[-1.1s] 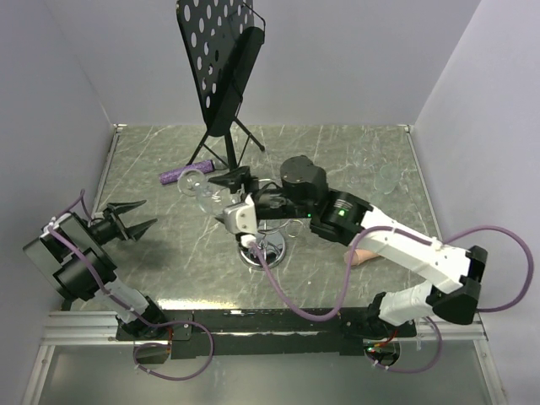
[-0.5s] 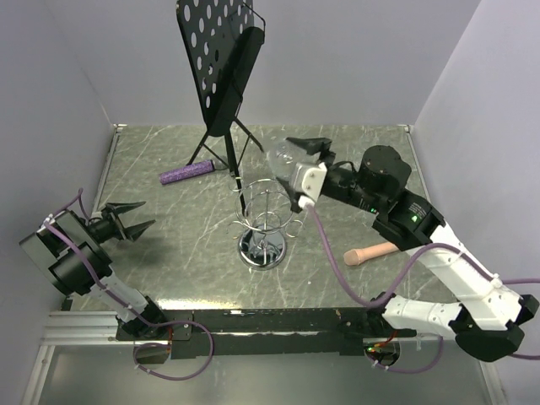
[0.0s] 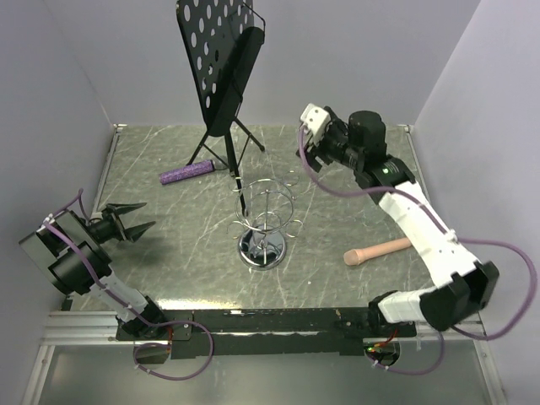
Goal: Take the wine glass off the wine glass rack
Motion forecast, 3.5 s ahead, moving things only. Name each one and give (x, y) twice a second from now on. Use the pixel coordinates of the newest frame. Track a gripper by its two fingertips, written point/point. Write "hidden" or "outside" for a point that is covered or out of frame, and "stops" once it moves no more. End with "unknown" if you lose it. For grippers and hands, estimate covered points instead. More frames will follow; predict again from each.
clear wine glass: (305, 154) (318, 158) (324, 166) (329, 173) (331, 176) (333, 181) stops
robot's right gripper: (299, 151)/(315, 126) (307, 148)/(325, 131) (318, 155)/(336, 142) (320, 164)/(338, 151) (322, 166)/(340, 154) (322, 172)/(341, 159) (323, 173)/(342, 160) (328, 158)/(353, 145)

